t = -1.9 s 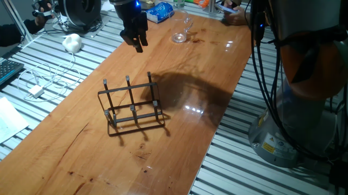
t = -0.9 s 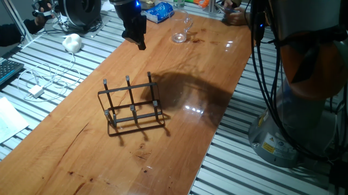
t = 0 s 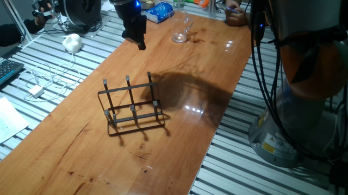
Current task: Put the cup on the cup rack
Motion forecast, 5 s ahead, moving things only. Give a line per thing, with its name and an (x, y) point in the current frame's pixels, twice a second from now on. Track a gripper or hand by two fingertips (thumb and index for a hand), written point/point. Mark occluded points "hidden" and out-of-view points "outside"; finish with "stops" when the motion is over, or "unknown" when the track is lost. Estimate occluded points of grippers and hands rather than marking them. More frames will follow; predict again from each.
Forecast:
hand on the right: (234, 9)/(225, 13) (234, 9)/(225, 12) (234, 9)/(224, 11) (234, 8)/(225, 11) (232, 6)/(224, 7) (233, 4)/(225, 5) (233, 2)/(225, 4) (233, 2)/(227, 3) (235, 3)/(229, 4) (239, 7)/(234, 8) (243, 12)/(238, 13)

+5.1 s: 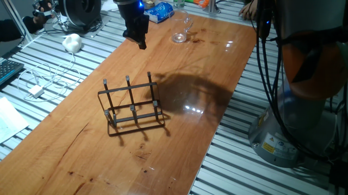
clear plastic cup with handle: (179, 27) (179, 27) (179, 27) (179, 27) (176, 31) (172, 34) (167, 41) (175, 54) (203, 63) (207, 62) (204, 60)
hand on the left: outside outside outside (196, 21)/(189, 19) (188, 24)/(183, 22) (179, 28)/(177, 26) (175, 32)/(172, 32) (182, 43)/(179, 44) (213, 51)/(208, 53) (217, 53)/(213, 53) (209, 51)/(206, 51)
hand on the right: (244, 13)/(239, 14) (235, 14)/(229, 15) (225, 15)/(218, 16) (217, 15)/(210, 18) (217, 15)/(212, 19) (216, 16)/(214, 20) (216, 15)/(213, 19) (222, 17)/(216, 21) (226, 15)/(220, 20) (225, 7)/(220, 16) (227, 11)/(222, 18)
gripper: (143, 47)/(143, 47) (143, 47)/(143, 47) (143, 47)/(143, 47) (147, 46)/(147, 46) (155, 38)/(155, 38) (161, 30)/(161, 30) (168, 23)/(168, 23) (169, 21)/(169, 21) (176, 20)/(176, 20) (163, 23)/(163, 23) (163, 31)/(163, 31)

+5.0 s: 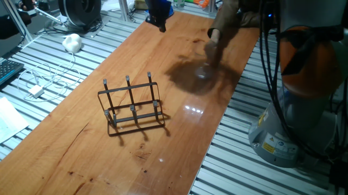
clear plastic cup with handle: (204, 60) (207, 59) (203, 57) (188, 53) (174, 49) (163, 44) (162, 41) (160, 38) (159, 36) stops
hand on the left: (209, 51)/(206, 51) (211, 49)/(206, 49) (206, 45)/(201, 46) (194, 41)/(189, 42) (181, 38)/(177, 37) (171, 34)/(167, 33) (170, 30)/(166, 26) (169, 26)/(166, 20) (168, 23)/(166, 16) stops
hand on the right: (227, 11)/(222, 18) (234, 11)/(225, 19) (237, 11)/(226, 19) (232, 11)/(222, 19) (225, 11)/(217, 19) (220, 10)/(213, 19) (219, 9)/(210, 19) (219, 7)/(208, 18) (218, 6)/(206, 18) (217, 8)/(207, 19) (216, 10)/(207, 19)
gripper: (163, 31)/(163, 31) (169, 35)/(169, 35) (166, 33)/(166, 33) (165, 32)/(165, 32) (164, 31)/(164, 31) (163, 30)/(163, 30) stops

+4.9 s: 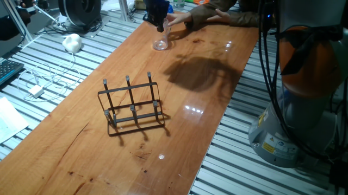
clear plastic cup with handle: (159, 34) (159, 34) (159, 34) (159, 33) (159, 33) (158, 33) (158, 34) (162, 39) (186, 52) (204, 55) (215, 57)
hand on the left: (169, 25)/(164, 16) (168, 21)/(164, 15) (167, 22)/(164, 15) (167, 21)/(164, 15) (167, 21)/(164, 15) (169, 25)/(165, 21) (170, 29)/(167, 26) (173, 35)/(170, 32) (192, 45)/(188, 45) (207, 42)/(203, 43) (216, 41)/(211, 42)
hand on the right: (216, 10)/(207, 19) (215, 10)/(207, 19) (215, 11)/(207, 20) (215, 11)/(207, 20) (215, 11)/(207, 21) (215, 12)/(208, 21) (215, 13)/(209, 22) (215, 14)/(211, 22) (220, 15)/(215, 22) (223, 15)/(216, 22) (224, 15)/(217, 22)
gripper: (161, 30)/(161, 30) (161, 30)/(161, 30) (161, 30)/(161, 30) (161, 30)/(161, 30) (159, 30)/(159, 30) (157, 28)/(157, 28) (157, 25)/(157, 25) (157, 25)/(157, 25) (157, 25)/(157, 25) (155, 18)/(155, 18) (157, 16)/(157, 16)

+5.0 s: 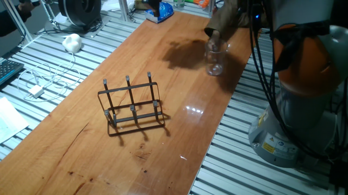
clear plastic cup with handle: (215, 57) (192, 50) (178, 46) (176, 46) (172, 44) (173, 48) (168, 47) (165, 45) stops
hand on the left: (216, 41)/(211, 42) (199, 36)/(195, 38) (186, 34)/(183, 35) (182, 35)/(176, 35) (176, 36)/(171, 34) (169, 36)/(166, 31) (170, 37)/(166, 42) (171, 38)/(165, 47) stops
hand on the right: (224, 15)/(217, 22) (223, 14)/(217, 21) (221, 13)/(215, 19) (216, 10)/(209, 14) (215, 10)/(209, 14) (217, 9)/(210, 18) (215, 12)/(211, 20) stops
gripper: (157, 15)/(157, 15) (153, 18)/(153, 18) (145, 20)/(145, 20) (139, 25)/(139, 25) (141, 36)/(141, 36) (145, 33)/(145, 33) (149, 28)/(149, 28) (149, 26)/(149, 26) (149, 26)/(149, 26) (149, 28)/(151, 26) (148, 31)/(152, 28)

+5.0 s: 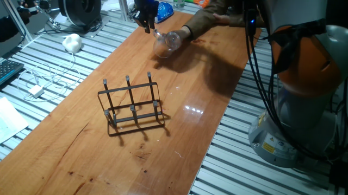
clear plastic cup with handle: (166, 44) (165, 39) (164, 37) (164, 36) (164, 36) (163, 37) (164, 42) (163, 43) (160, 42) (157, 45) (157, 46)
hand on the left: (172, 36)/(164, 45) (171, 36)/(161, 43) (171, 36)/(161, 42) (170, 33)/(164, 42) (209, 12)/(204, 9) outside outside outside outside outside outside
hand on the right: (214, 14)/(212, 21) (214, 14)/(212, 21) (215, 15)/(212, 21) (216, 15)/(211, 21) (222, 12)/(215, 18) outside outside outside outside outside outside
gripper: (148, 31)/(152, 28) (148, 32)/(152, 28) (149, 32)/(152, 29) (149, 32)/(152, 29) (149, 32)/(152, 29) (148, 32)/(151, 30) (149, 37)/(152, 35) (148, 38)/(151, 35) (145, 38)/(148, 35) (141, 38)/(144, 36) (141, 39)/(144, 37)

